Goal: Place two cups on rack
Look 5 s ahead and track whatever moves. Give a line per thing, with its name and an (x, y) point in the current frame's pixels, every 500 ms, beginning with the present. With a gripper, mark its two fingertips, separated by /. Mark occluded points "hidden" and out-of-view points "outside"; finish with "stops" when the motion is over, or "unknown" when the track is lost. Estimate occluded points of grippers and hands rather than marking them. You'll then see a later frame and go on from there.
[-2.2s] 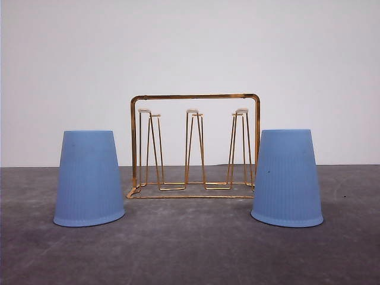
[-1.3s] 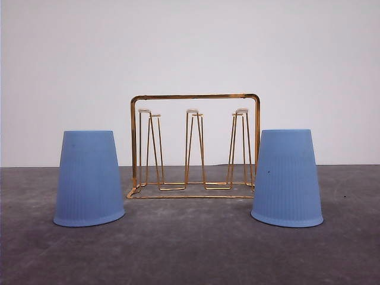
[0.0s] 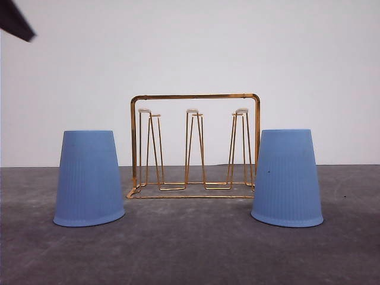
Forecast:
blue ribbed cup: (89, 179) (89, 179) (94, 174) (105, 131) (118, 75) (134, 86) (139, 128) (140, 141) stops
robot's left gripper: (1, 60)/(28, 43) (83, 108)/(112, 99) (93, 178)/(112, 175) (94, 149)/(108, 145) (113, 52)/(127, 47) (135, 91)/(149, 87) (135, 138)/(163, 134) (107, 104)/(128, 95) (54, 96)/(78, 82) outside/(6, 88) outside/(6, 87)
robot's right gripper: outside outside outside outside outside outside outside outside outside (340, 51)/(363, 66) (276, 115)/(305, 128)

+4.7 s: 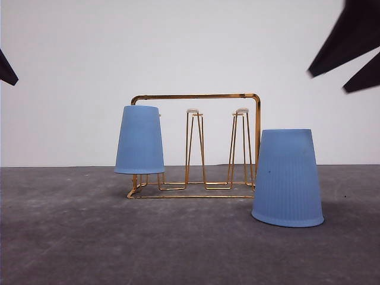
blue ribbed cup: (287, 179) (287, 179) (290, 173) (279, 105) (261, 65) (247, 128) (244, 140) stops
robot's left gripper: outside/(6, 87) outside/(7, 86) outside/(7, 86) outside/(4, 87) outside/(4, 88) outside outside/(1, 87) outside outside outside outside
robot's right gripper: (307, 73)/(336, 90) (266, 144)/(295, 155) (266, 165)/(282, 170) (272, 95)/(288, 104) (242, 38)/(257, 45) (224, 122)/(245, 128) (231, 108)/(261, 118) (283, 51)/(313, 68) (327, 111)/(363, 129) (341, 115)/(344, 117) (341, 115)/(344, 117)

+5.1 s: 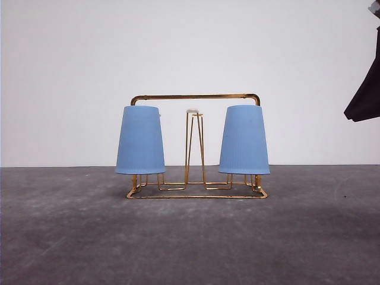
robot's right gripper: (341, 115)/(344, 117) (341, 115)/(344, 117) (340, 114)/(343, 116) (357, 107)/(360, 108) outside outside stops

